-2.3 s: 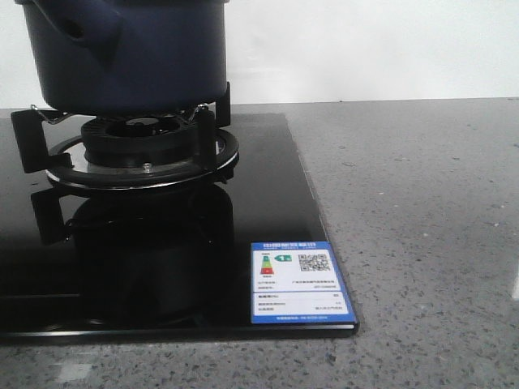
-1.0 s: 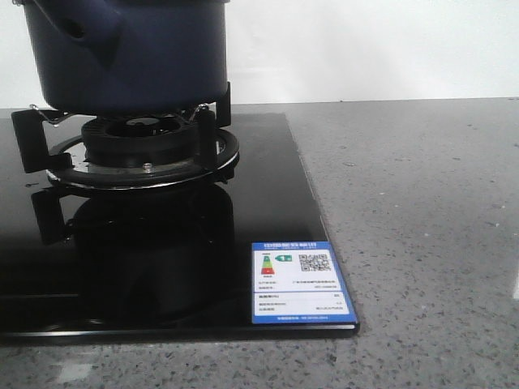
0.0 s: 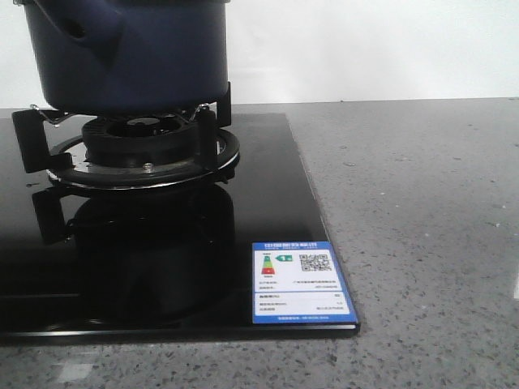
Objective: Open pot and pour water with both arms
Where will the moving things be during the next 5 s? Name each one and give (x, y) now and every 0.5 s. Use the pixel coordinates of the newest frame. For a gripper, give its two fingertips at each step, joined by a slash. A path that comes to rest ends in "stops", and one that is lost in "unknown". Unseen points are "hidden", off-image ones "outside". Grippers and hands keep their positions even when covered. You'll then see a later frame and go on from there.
light blue ribbed cup: hidden hidden hidden (515, 81) (503, 107) (498, 112) (495, 112) (492, 113) stops
right gripper: outside outside outside (511, 113)/(517, 97) (484, 124)/(500, 109) (475, 135)/(490, 115) (467, 127)/(484, 112) (477, 125)/(495, 109) (483, 123)/(501, 107) outside outside

